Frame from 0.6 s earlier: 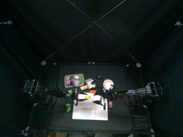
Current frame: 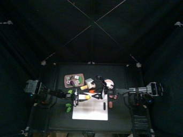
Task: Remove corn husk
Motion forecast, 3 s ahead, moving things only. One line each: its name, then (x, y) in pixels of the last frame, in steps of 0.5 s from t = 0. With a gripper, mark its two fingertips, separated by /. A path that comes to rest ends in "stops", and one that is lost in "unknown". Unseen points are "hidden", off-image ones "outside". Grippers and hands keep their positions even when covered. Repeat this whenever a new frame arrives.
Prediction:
robot's right gripper: (93, 96)/(94, 92) (92, 95)/(94, 92) (92, 96)/(93, 92) (92, 97)/(93, 93) (92, 96)/(93, 93) (92, 96)/(93, 94) (92, 95)/(92, 95)

